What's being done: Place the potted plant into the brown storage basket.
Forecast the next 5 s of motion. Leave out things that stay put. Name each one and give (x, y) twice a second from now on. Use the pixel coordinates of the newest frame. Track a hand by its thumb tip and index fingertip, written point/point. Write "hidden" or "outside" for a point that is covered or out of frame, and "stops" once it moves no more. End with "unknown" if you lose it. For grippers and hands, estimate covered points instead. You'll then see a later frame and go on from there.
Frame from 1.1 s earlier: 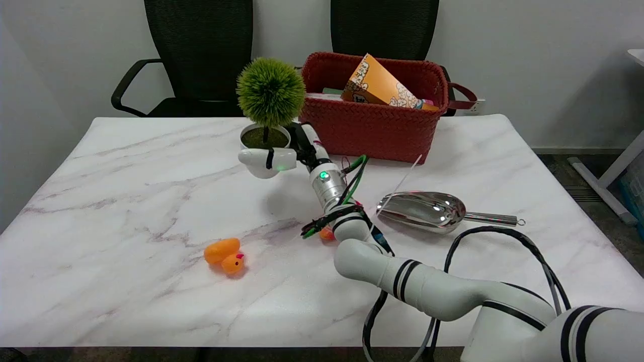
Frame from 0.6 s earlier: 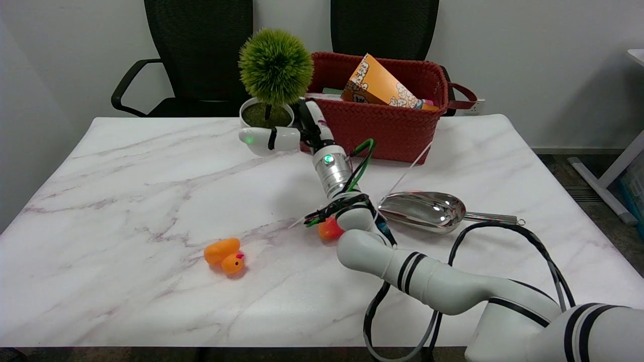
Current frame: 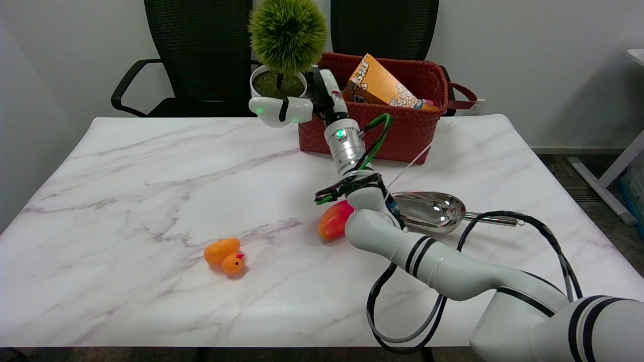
green plant in white pot: (284, 59) (296, 38) (306, 28) (316, 27) (319, 31) (316, 37) (313, 46) (311, 56) (307, 65) (300, 73) (298, 76)
white five-fingered robot hand: (251, 105)/(285, 73) (262, 76)/(298, 44) (276, 62)/(312, 28) (291, 61)/(324, 27) (299, 64)/(330, 33) (300, 70)/(330, 39) (302, 79)/(331, 45) (306, 85)/(335, 48) (307, 86)/(343, 39) (306, 86)/(354, 25) (304, 74)/(359, 8)

